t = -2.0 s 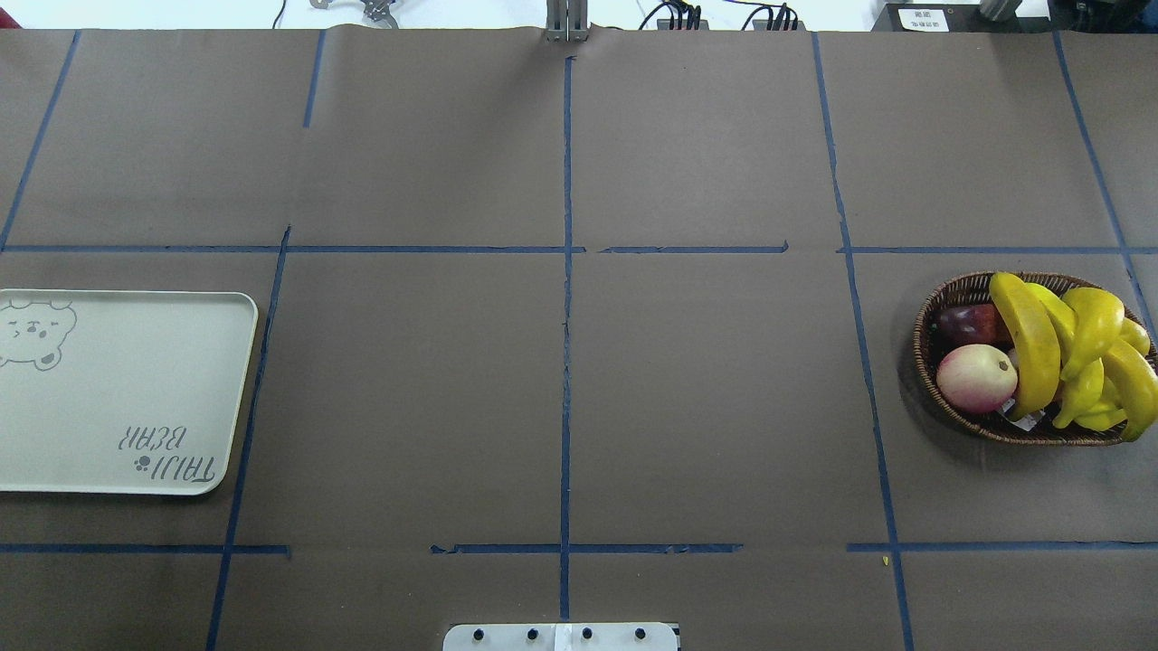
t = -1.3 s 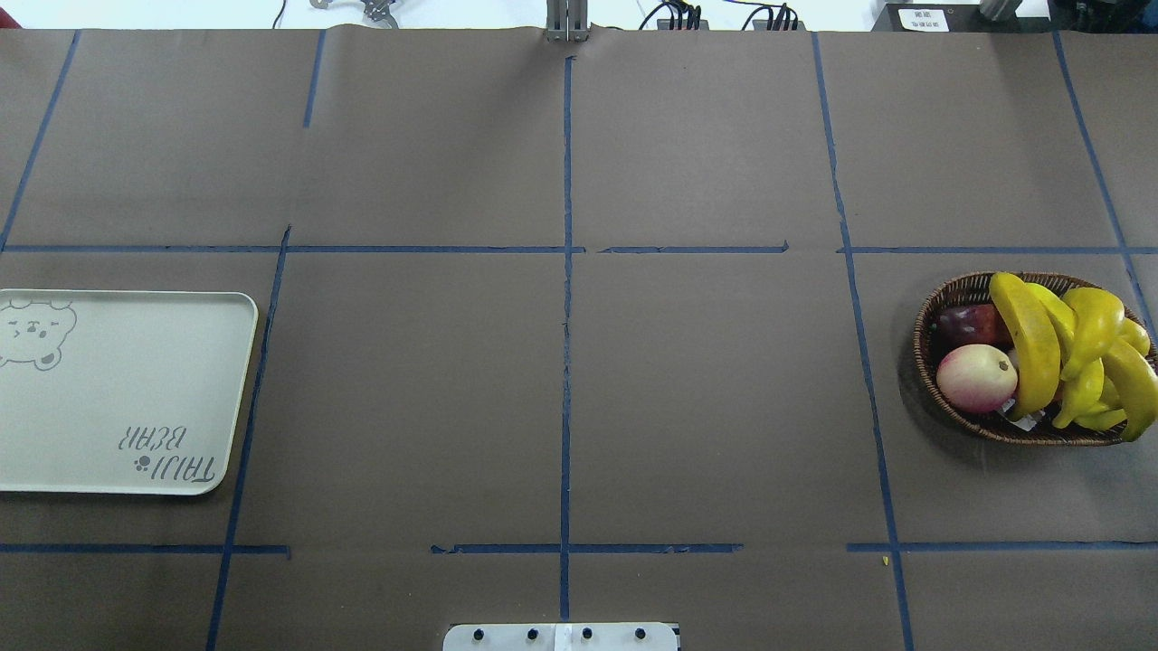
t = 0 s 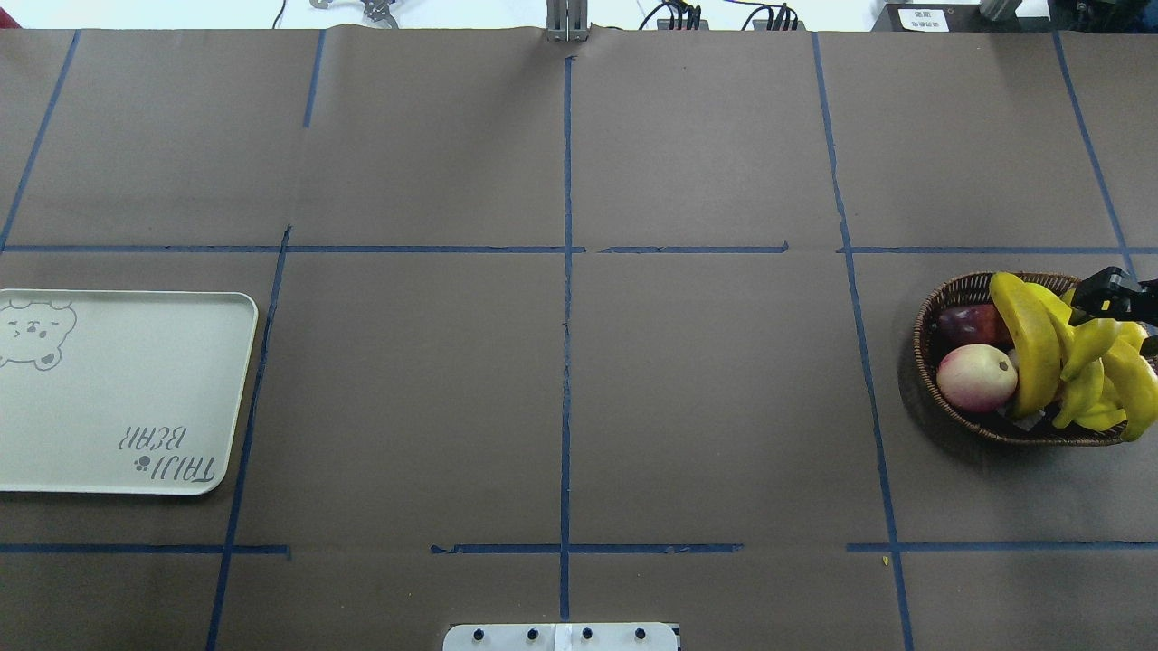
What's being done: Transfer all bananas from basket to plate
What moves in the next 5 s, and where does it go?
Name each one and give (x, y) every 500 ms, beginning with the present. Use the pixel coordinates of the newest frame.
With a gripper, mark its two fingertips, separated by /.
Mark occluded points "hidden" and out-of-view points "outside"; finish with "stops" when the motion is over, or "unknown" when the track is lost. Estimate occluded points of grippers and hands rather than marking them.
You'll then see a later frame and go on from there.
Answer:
short yellow banana: (1091, 325) (1099, 322) (1108, 315) (1099, 263) (990, 242) (863, 239) (738, 254) (665, 272) (595, 291) (554, 302) (543, 312)
robot's left gripper: outside outside outside outside outside outside (94, 219)/(155, 197) (290, 254)/(354, 205) (395, 257)/(455, 195) (481, 277)/(536, 214) (510, 300)/(566, 238)
robot's right gripper: (1073, 320)/(1140, 348) (1080, 334)/(1125, 352) (1092, 321)/(1123, 333) (1102, 266)/(1135, 273) (990, 239)/(1020, 242) (852, 262)/(876, 264) (717, 275)/(739, 281) (625, 304)/(649, 309) (567, 322)/(594, 327) (532, 333)/(559, 339) (523, 336)/(550, 343)

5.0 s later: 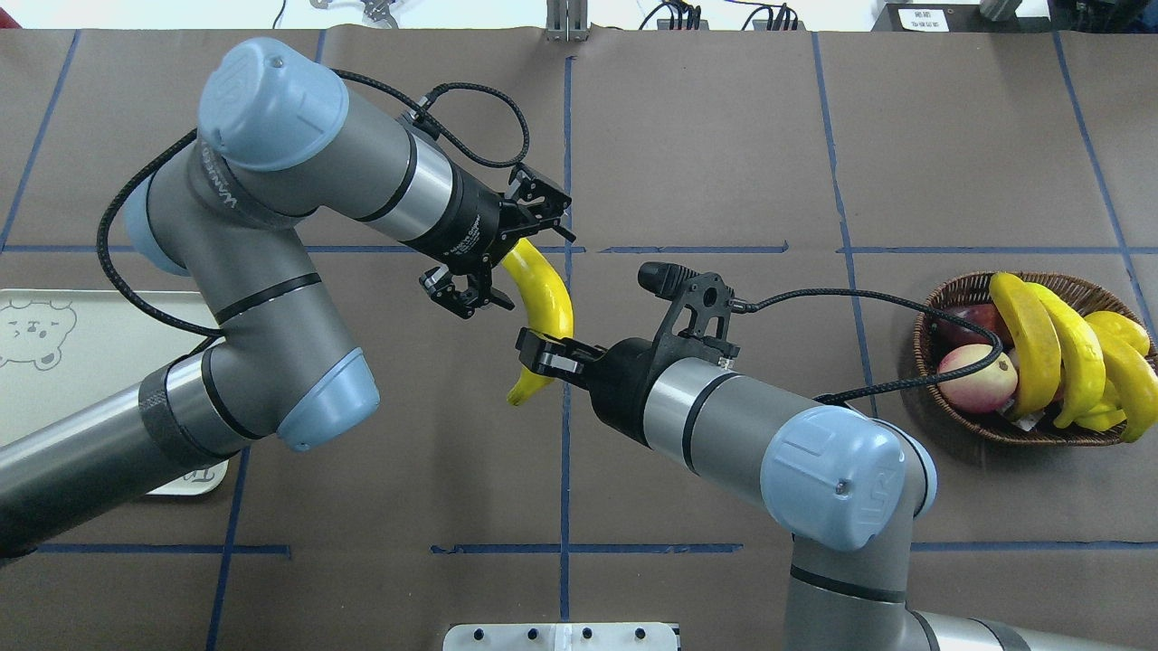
short yellow banana: (543, 313) (544, 316) (544, 315) (531, 315) (331, 304) (184, 327) (56, 347) (1, 353) stops
robot's left gripper: (510, 301)/(566, 240) (530, 300)/(568, 259) (537, 291)/(560, 267) (487, 284)/(509, 261) (327, 277)/(347, 259) (136, 314)/(161, 299) (13, 337)/(41, 326) outside/(8, 337) outside outside outside
robot's right gripper: (523, 337)/(550, 343) (522, 337)/(550, 344) (511, 338)/(566, 351) (548, 326)/(619, 344) (685, 291)/(759, 300) (863, 280)/(935, 271) (999, 291)/(1068, 271) (1023, 294)/(1090, 274) (1046, 309)/(1116, 291) (1107, 364)/outside (1129, 389)/outside

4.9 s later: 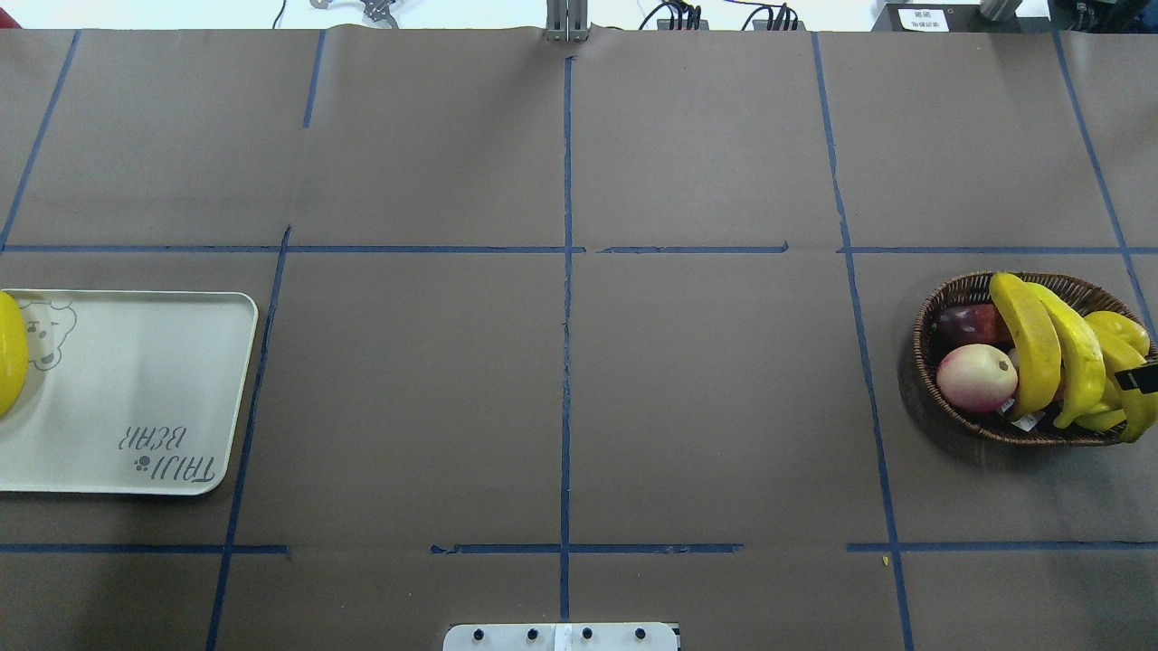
curved yellow banana: (1131, 380) (1131, 380) (1131, 379) (1131, 371) (1138, 303) (1137, 244) (1066, 217) (881, 219) (718, 232) (615, 255) (577, 274)
robot's left gripper: outside outside outside outside outside outside outside/(40, 240) (161, 217)/(203, 181) (351, 242)/(393, 182) (458, 257)/(495, 191) (509, 273)/(545, 205)
robot's right gripper: (1128, 387)/outside (1124, 385)/outside (1119, 389)/outside (1117, 384)/(1140, 375) outside (1156, 274)/outside (1023, 234)/(1044, 229) (855, 238)/(875, 237) (707, 265)/(727, 265) (591, 287)/(614, 290) (544, 310)/(570, 313)

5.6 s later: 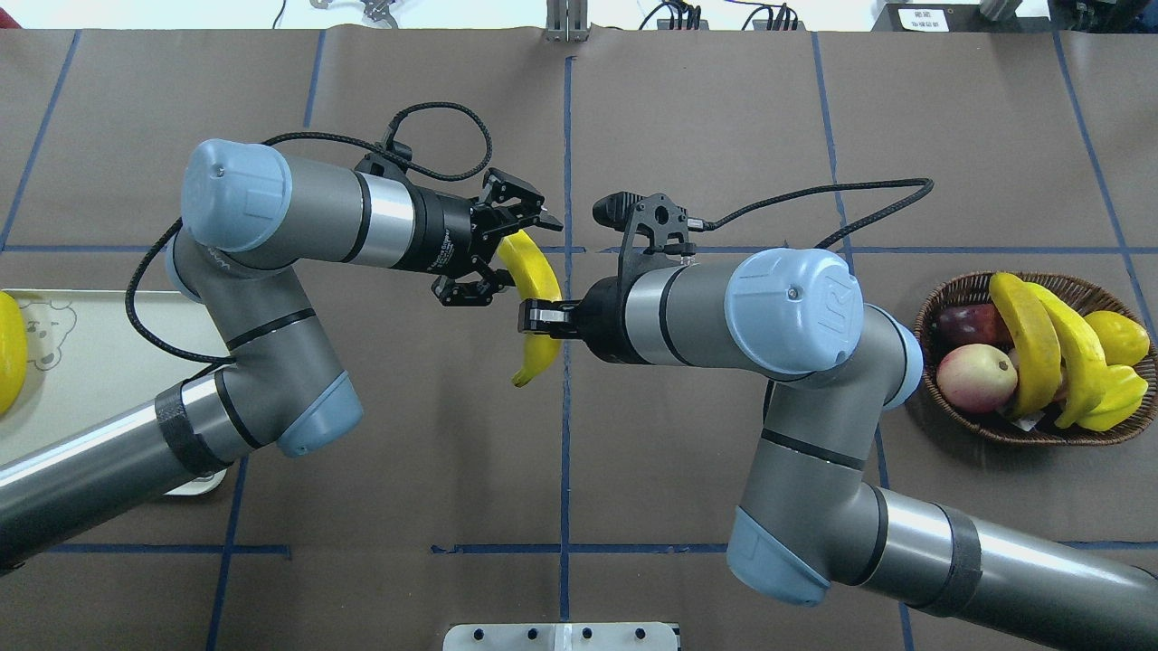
curved yellow banana: (534, 297) (514, 294) (495, 292) (475, 289) (258, 315) (118, 335) (47, 347) (44, 350) stops
robot's left gripper: (527, 282)/(557, 228) (537, 271)/(550, 247) (527, 269)/(539, 247) (438, 265)/(450, 245) (268, 282)/(281, 266) (125, 318)/(142, 305) (37, 317)/(55, 306) (3, 315)/(40, 293) outside/(42, 241) (26, 258)/(73, 227) (34, 257)/(81, 226)
robot's right gripper: (522, 322)/(549, 325) (520, 322)/(547, 324) (523, 304)/(590, 312) (611, 270)/(680, 282) (736, 258)/(804, 258) (863, 257)/(927, 244) (912, 260)/(975, 243) (920, 263)/(982, 246) (978, 296)/(1041, 277) (1057, 351)/(1121, 336) (1075, 361)/(1132, 361)

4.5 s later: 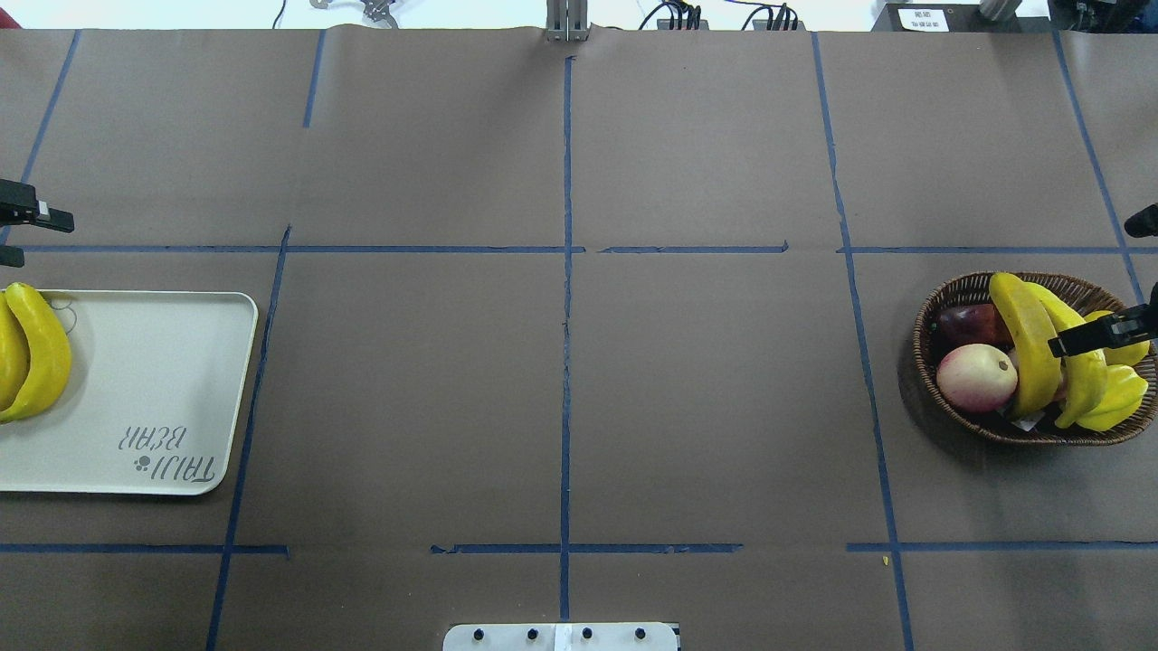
bright yellow banana: (1075, 349) (1075, 349) (1075, 349) (1075, 349) (1078, 342) (1097, 306) (1047, 231) (910, 224) (713, 229) (615, 253) (569, 274)
robot's left gripper: (25, 258)/(72, 226) (34, 257)/(80, 226) (34, 257)/(81, 226) (34, 258)/(80, 226) (33, 258)/(79, 227) (37, 259)/(84, 228) (131, 247)/(175, 224) (301, 248)/(346, 217) (442, 258)/(486, 208) (496, 261)/(538, 202) (529, 266)/(570, 206)
robot's right gripper: (1053, 348)/(1117, 332) (1075, 361)/(1132, 360) (1073, 368)/(1129, 368) (1059, 376)/(1110, 375) (1065, 376)/(1092, 375) (1104, 331)/(1128, 330) (1043, 264)/(1064, 262) (870, 259)/(888, 253) (699, 266)/(719, 261) (592, 298)/(616, 293) (559, 314)/(584, 309)

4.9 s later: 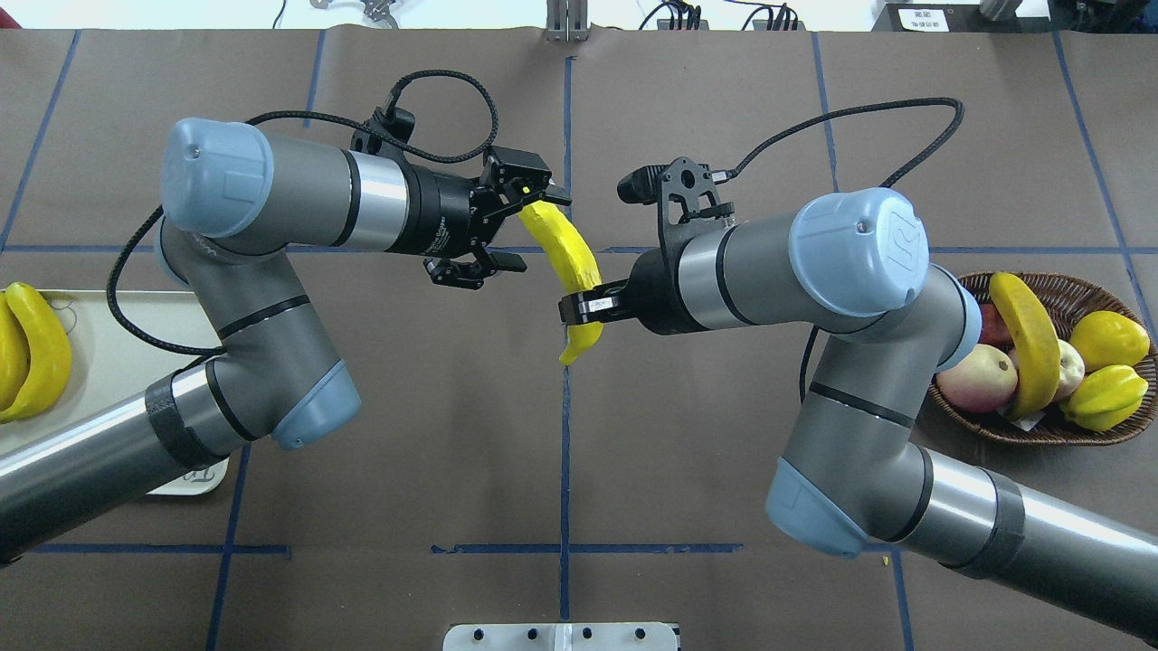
bright yellow banana: (570, 273) (565, 278) (545, 283) (495, 286) (445, 289) (271, 299) (149, 322) (78, 338) (69, 336) (81, 329) (83, 327)
robot's left gripper: (524, 263)/(566, 203) (540, 268)/(579, 213) (554, 259)/(574, 232) (550, 255)/(564, 235) (465, 266)/(479, 249) (270, 270)/(287, 257) (127, 315)/(147, 307) (75, 329)/(99, 322) outside/(41, 273) outside/(43, 233) (2, 251)/(75, 229)
robot's right gripper: (564, 311)/(588, 306) (554, 318)/(578, 313) (553, 318)/(580, 312) (558, 316)/(621, 305) (662, 294)/(735, 289) (812, 281)/(883, 274) (923, 283)/(992, 264) (934, 284)/(1003, 264) (936, 284)/(1005, 264) (974, 313)/(1042, 291) (1014, 331)/(1083, 313)

